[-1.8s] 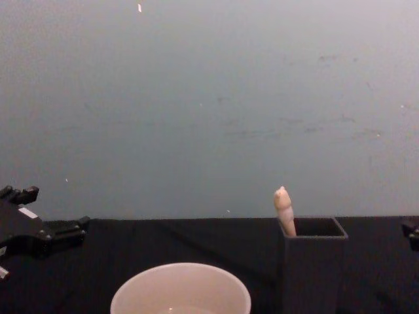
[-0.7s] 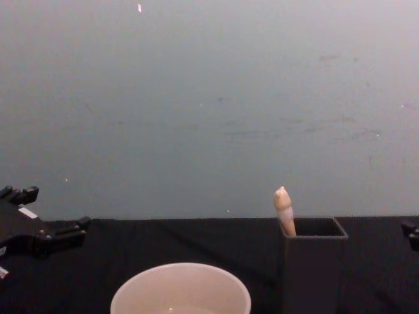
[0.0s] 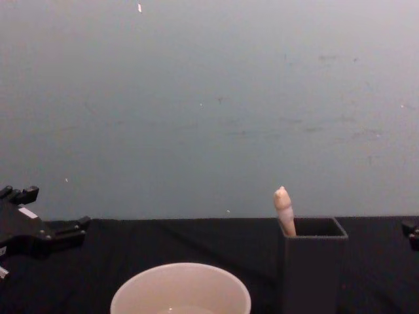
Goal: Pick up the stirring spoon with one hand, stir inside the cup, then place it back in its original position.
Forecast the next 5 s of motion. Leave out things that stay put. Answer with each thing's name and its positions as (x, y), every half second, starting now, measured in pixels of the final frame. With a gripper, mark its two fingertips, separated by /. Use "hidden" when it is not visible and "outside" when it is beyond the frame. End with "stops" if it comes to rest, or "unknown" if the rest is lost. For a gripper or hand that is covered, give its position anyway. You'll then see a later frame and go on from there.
spoon with wooden handle: (298, 251) (298, 251) (298, 251) (298, 251) (298, 251) (298, 251) (299, 251) (300, 251) (302, 251) (302, 248) (300, 238)
robot's right gripper: (409, 227)/outside (407, 220)/outside (371, 194)/(417, 173) (320, 201)/(362, 180) (282, 211)/(324, 189) (264, 218)/(306, 197) (261, 220)/(303, 199) (266, 218)/(298, 201) (276, 212)/(290, 205) (280, 211)/(289, 206) (281, 196)/(290, 192)

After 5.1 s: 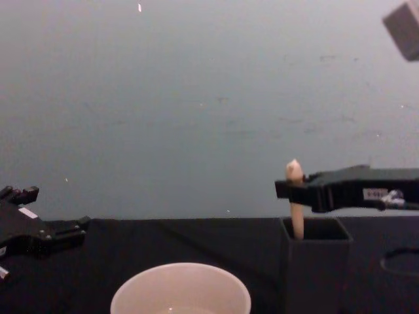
spoon with wooden handle: (299, 232) (305, 172) (293, 132) (236, 157) (200, 203) (194, 228) (196, 243) (200, 255) (209, 263) (195, 281) (173, 277)
robot's right gripper: (282, 186)/(291, 182) (300, 114)/(309, 113) (293, 73)/(303, 73) (231, 95)/(241, 95) (191, 150)/(202, 147) (188, 184)/(199, 180) (188, 206)/(199, 202) (196, 204)/(207, 201) (208, 210)/(219, 205) (194, 226)/(205, 220) (164, 225)/(176, 219)

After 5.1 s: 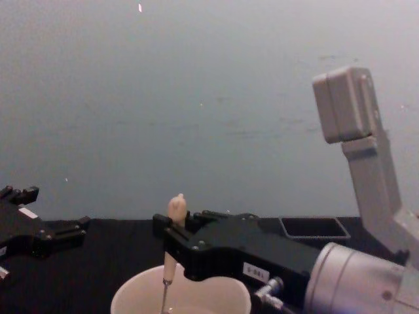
spoon with wooden handle: (168, 275) (182, 259) (201, 256) (209, 270) (196, 278) (178, 264) (174, 251) (190, 250) (207, 262) (201, 283) (172, 282)
robot's right gripper: (162, 222)/(174, 217) (176, 209)/(187, 205) (195, 203)/(207, 198) (209, 215)/(219, 210) (184, 227)/(196, 221) (158, 214)/(170, 209) (167, 199)/(179, 195) (181, 199)/(193, 195) (202, 207)/(214, 202) (198, 228)/(209, 222) (163, 229)/(176, 223)

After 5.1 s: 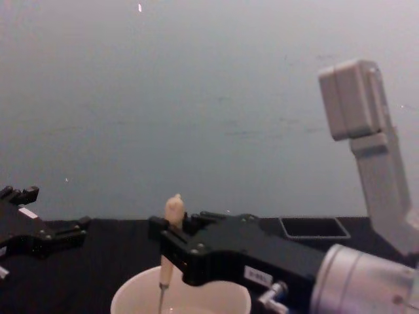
spoon with wooden handle: (165, 280) (177, 259) (189, 237) (202, 216) (252, 132) (305, 117) (318, 152) (314, 191) (311, 236) (310, 246) (308, 256)
robot's right gripper: (159, 224)/(171, 218) (159, 206)/(171, 201) (180, 201)/(192, 197) (196, 166)/(207, 163) (252, 64)/(264, 63) (311, 62)/(323, 61) (316, 98)/(328, 96) (309, 142)/(320, 139) (302, 192)/(313, 189) (298, 208)/(310, 204) (297, 208)/(311, 203)

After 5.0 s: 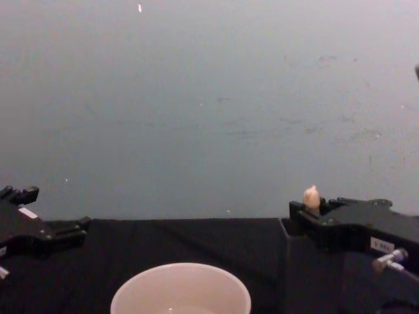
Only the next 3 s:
spoon with wooden handle: (308, 256) (302, 253) (299, 252) stops
robot's right gripper: (297, 208)/(311, 203) (284, 210)/(321, 198) (277, 212)/(329, 194) (331, 131)/(385, 127) (352, 228)/(404, 216) (352, 252)/(404, 237) (351, 250)/(404, 235)

